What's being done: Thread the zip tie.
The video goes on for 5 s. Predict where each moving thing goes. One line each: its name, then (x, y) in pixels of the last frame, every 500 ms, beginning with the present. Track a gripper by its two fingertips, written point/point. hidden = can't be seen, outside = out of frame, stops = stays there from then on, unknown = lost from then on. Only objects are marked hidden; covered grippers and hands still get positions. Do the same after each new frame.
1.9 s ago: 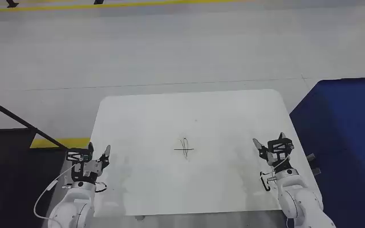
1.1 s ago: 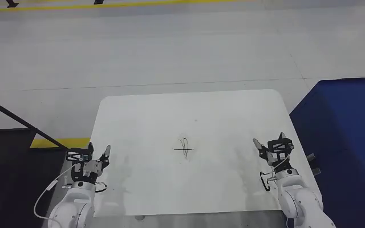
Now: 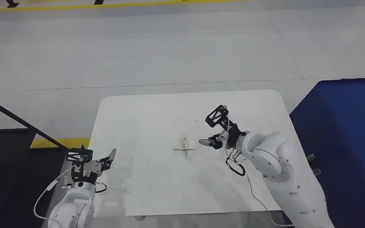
robot's right gripper: (199, 143)/(224, 120) (187, 142)/(196, 112) (174, 141)/(184, 118) (173, 155)/(180, 130) (182, 156)/(185, 147) (183, 154)/(184, 147) (180, 155)/(182, 149) (181, 154)/(182, 152) (181, 149)/(181, 148) (179, 154)/(181, 148) (181, 156)/(183, 151)

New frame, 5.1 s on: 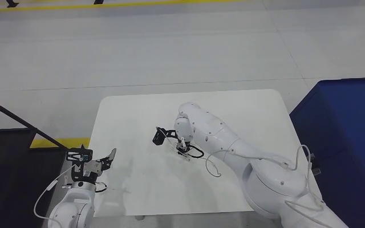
robot's right gripper: (181, 156)/(183, 151) (181, 156)/(183, 151) (182, 154)/(183, 153) (180, 148)/(180, 148) (180, 150)/(180, 150) (182, 154)/(183, 149) (182, 153)/(183, 149) (182, 155)/(184, 149) (181, 150)/(181, 150) (180, 149)/(180, 149) (183, 152)/(184, 149)

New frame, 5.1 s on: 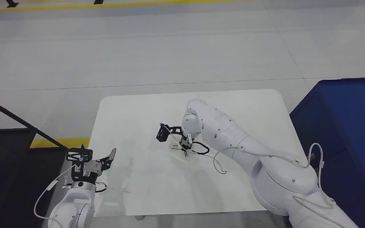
robot's right gripper: (183, 151)/(184, 149) (180, 152)/(181, 149) (181, 155)/(181, 149) (179, 150)/(179, 150) (176, 145)/(176, 145) (179, 150)/(180, 145) (179, 152)/(179, 147) (178, 149)/(178, 148) (181, 148)/(181, 147) (181, 152)/(181, 149) (178, 149)/(178, 149)

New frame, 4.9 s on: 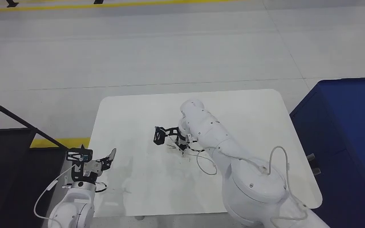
black zip tie: (177, 148) (174, 144) (162, 137) (157, 139) (167, 133) (176, 131) (177, 137) (176, 143) (173, 146) (173, 146) (181, 137)
robot's left gripper: (81, 146)/(118, 150) (81, 146)/(118, 150) (81, 146)/(118, 150) (81, 146)/(118, 150) (81, 146)/(118, 150) (139, 172)/(161, 188) (154, 176)/(166, 187) (169, 177)/(167, 169) (178, 170)/(168, 153) (178, 163)/(170, 152) (178, 166)/(162, 149)
robot's right gripper: (179, 150)/(179, 149) (176, 146)/(176, 145) (162, 140)/(162, 140) (149, 141)/(149, 141) (164, 138)/(164, 138) (174, 136)/(173, 136) (174, 143)/(174, 142) (173, 148)/(173, 148) (171, 152)/(171, 152) (171, 152)/(171, 152) (177, 142)/(177, 142)

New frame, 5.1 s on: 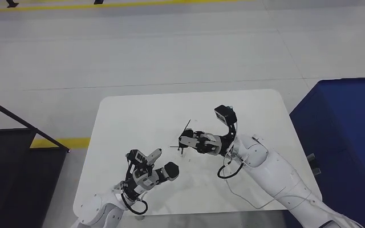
black zip tie: (183, 135) (180, 137) (178, 136) (178, 136) (179, 136) (178, 136) (177, 137) (175, 138) (175, 142) (177, 147) (180, 153)
robot's left gripper: (178, 168)/(159, 149) (180, 164)/(152, 144) (178, 158)/(160, 145) (177, 153)/(164, 146) (176, 153)/(167, 153) (173, 148)/(168, 151) (172, 148)/(170, 150) (172, 150)/(170, 152) (172, 152)/(172, 152) (168, 151)/(168, 151) (175, 158)/(175, 158)
robot's right gripper: (179, 139)/(179, 139) (176, 141)/(176, 141) (176, 141)/(176, 141) (176, 141)/(176, 141) (176, 141)/(176, 141) (175, 141)/(175, 140) (174, 142)/(173, 142) (173, 143)/(173, 142) (171, 144)/(171, 144) (178, 141)/(176, 136) (186, 145)/(178, 138)

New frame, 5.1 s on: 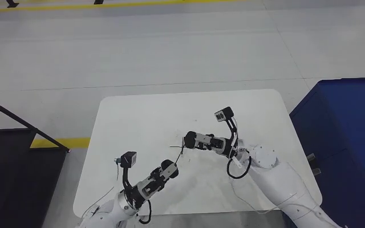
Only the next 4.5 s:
black zip tie: (180, 154) (186, 162) (192, 172) (190, 170) (191, 169) (191, 169) (191, 171) (195, 168) (195, 165) (181, 175)
robot's left gripper: (177, 164)/(177, 164) (181, 172)/(181, 172) (187, 180)/(187, 180) (187, 177)/(187, 177) (187, 176)/(187, 176) (186, 177)/(186, 177) (187, 180)/(187, 180) (183, 176)/(185, 177) (165, 170)/(166, 168) (173, 171)/(180, 162)
robot's right gripper: (197, 137)/(185, 139) (207, 137)/(190, 152) (195, 154)/(188, 168) (190, 159)/(187, 164) (187, 168)/(185, 172) (188, 170)/(187, 171) (187, 171)/(187, 171) (189, 171)/(189, 171) (193, 162)/(193, 162) (173, 181)/(173, 181)

